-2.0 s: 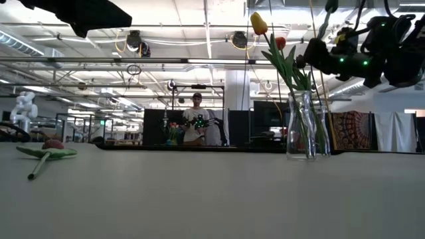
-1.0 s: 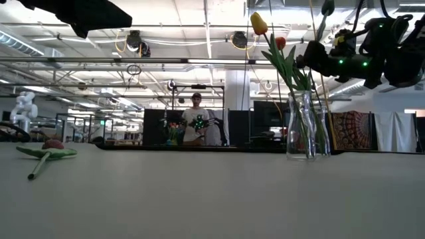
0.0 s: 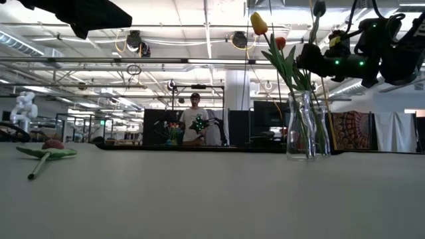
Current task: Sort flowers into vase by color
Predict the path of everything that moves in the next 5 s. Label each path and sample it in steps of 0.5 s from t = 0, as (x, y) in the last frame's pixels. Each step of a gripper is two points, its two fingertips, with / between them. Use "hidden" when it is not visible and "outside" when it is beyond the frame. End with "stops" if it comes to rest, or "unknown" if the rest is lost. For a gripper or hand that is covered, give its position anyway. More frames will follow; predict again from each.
dark purple tulip: (312, 46) (314, 55) (316, 64) (317, 73) (321, 76) (324, 78) (327, 80) (331, 81) stops
robot's right gripper: (299, 63)/(299, 63) (297, 62)/(299, 63) (294, 64)/(300, 67) (296, 64)/(304, 67) (302, 60)/(312, 63) (308, 61)/(318, 63) (315, 66)/(325, 68) (324, 66)/(334, 69) (332, 72)/(342, 75) (333, 63)/(338, 74) (333, 64)/(338, 76)

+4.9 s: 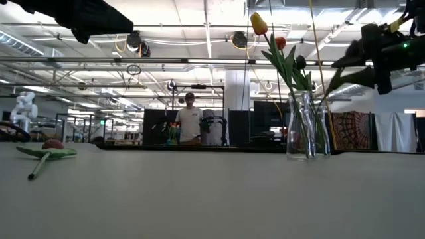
robot's left gripper: (133, 28)/(132, 24) (133, 28)/(132, 24) (133, 28)/(132, 25) (133, 29)/(133, 25) (122, 31)/(122, 22) (76, 60)/(79, 50) (12, 101)/(20, 94) (18, 133)/(26, 128) (43, 127)/(51, 120) (51, 127)/(61, 120) (51, 126)/(61, 120)
robot's right gripper: (333, 66)/(339, 79) (347, 45)/(354, 56) outside/(369, 16) outside outside/(375, 1) stops

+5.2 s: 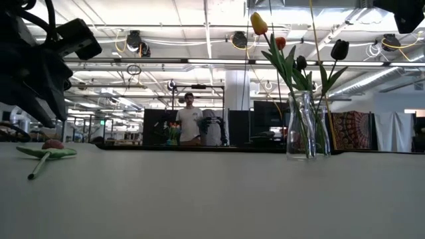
robot's left gripper: (51, 126)/(62, 120) (61, 124)/(72, 118) (76, 125)/(85, 119) (58, 129)/(69, 123) (29, 146)/(41, 141) (26, 145)/(48, 135) (32, 148)/(62, 136) (29, 156)/(58, 145) (39, 156)/(65, 147) (40, 158)/(65, 151) (35, 161)/(60, 155)

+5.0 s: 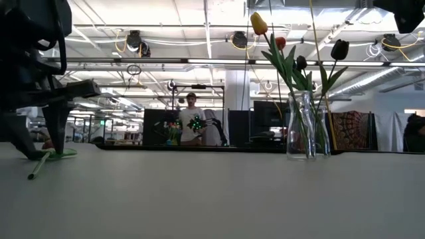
red tulip: (47, 154) (47, 154) (63, 150) (83, 142) (119, 110) (158, 54) (177, 12) (189, 7) (195, 9) (190, 10) (186, 11)
robot's left gripper: (35, 161)/(60, 155) (39, 162)/(64, 155) (62, 156)/(65, 155) (90, 143)/(91, 142) (132, 110)/(132, 109) (170, 37)/(170, 36) outside outside outside outside outside
robot's right gripper: outside/(375, 2) outside/(375, 2) outside/(375, 2) outside/(375, 2) outside/(375, 2) outside/(375, 2) outside outside outside outside outside

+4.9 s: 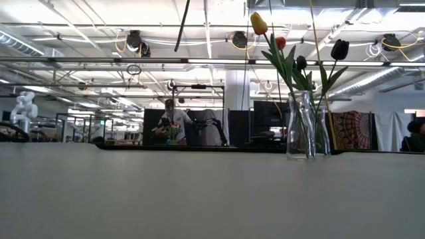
red tulip: (186, 11) (186, 11) (232, 9) (278, 7) (320, 6) (345, 6) (358, 4) (359, 6) (358, 7) (355, 9) (353, 9)

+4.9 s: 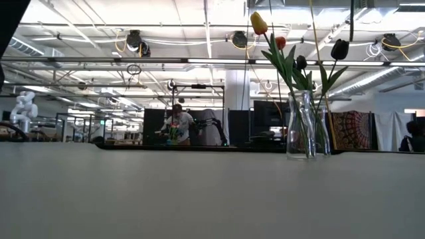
red tulip: (353, 9) (355, 9) (391, 11) (387, 16) (387, 27) (411, 25) hidden hidden hidden hidden hidden
robot's left gripper: outside outside outside outside (164, 17)/(166, 12) (148, 39)/(149, 33) (142, 32)/(141, 24) (142, 31)/(141, 22) (141, 31)/(141, 23) (145, 43)/(145, 35) (146, 42)/(146, 34)

